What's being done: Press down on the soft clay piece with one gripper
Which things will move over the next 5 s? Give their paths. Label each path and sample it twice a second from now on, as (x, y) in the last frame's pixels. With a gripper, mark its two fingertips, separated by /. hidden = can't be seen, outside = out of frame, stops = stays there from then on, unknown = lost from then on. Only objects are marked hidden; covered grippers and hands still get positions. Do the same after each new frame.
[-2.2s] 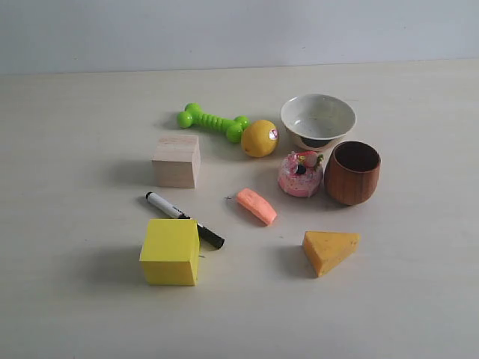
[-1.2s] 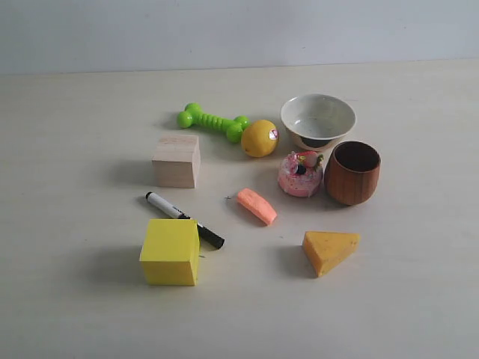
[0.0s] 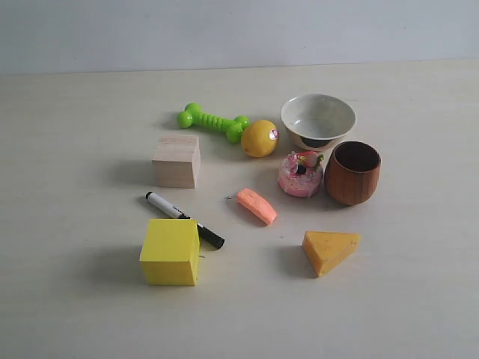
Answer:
robot's right gripper: outside (472, 71)/(472, 71) (336, 165)/(336, 165) (285, 166)/(286, 167) (284, 137)/(285, 137) (256, 122)/(257, 122) (258, 144)/(258, 144) (266, 194)/(266, 194) (264, 192)/(264, 192) (261, 182)/(261, 183) (263, 182)/(263, 182)

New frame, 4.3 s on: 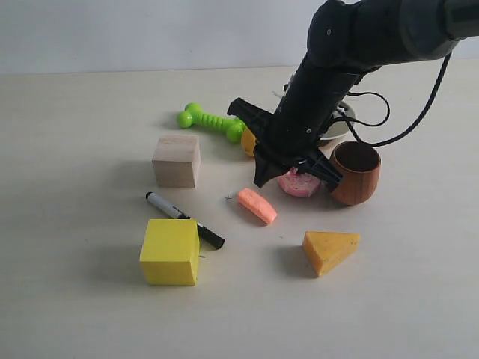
robot's right gripper: (260, 182)/(260, 183) (259, 178)/(259, 178) (260, 187)/(261, 187) (274, 197)/(274, 197) (252, 179)/(252, 179) (255, 181)/(255, 181) (257, 198)/(257, 199) (252, 209)/(252, 209) (252, 214)/(253, 214) stops

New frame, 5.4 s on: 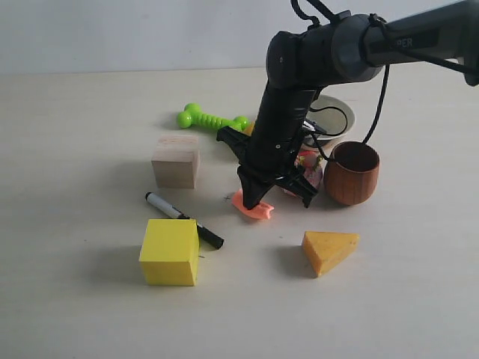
robot's right gripper: (250, 217)/(250, 217) (250, 218)/(250, 219) (250, 219)/(250, 219) (249, 218)/(249, 218) (250, 214)/(250, 214) (250, 209)/(250, 209) (251, 206)/(251, 206) (251, 203)/(251, 204) (248, 193)/(248, 193) (253, 161)/(253, 161) (300, 96)/(300, 96)

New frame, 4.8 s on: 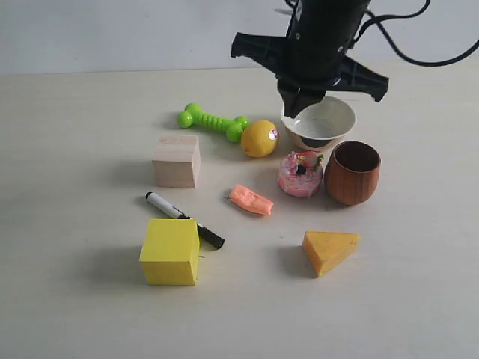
robot's right gripper: (289, 114)/(289, 114) (336, 95)/(336, 95) (411, 41)/(411, 41) outside outside outside outside outside outside stops

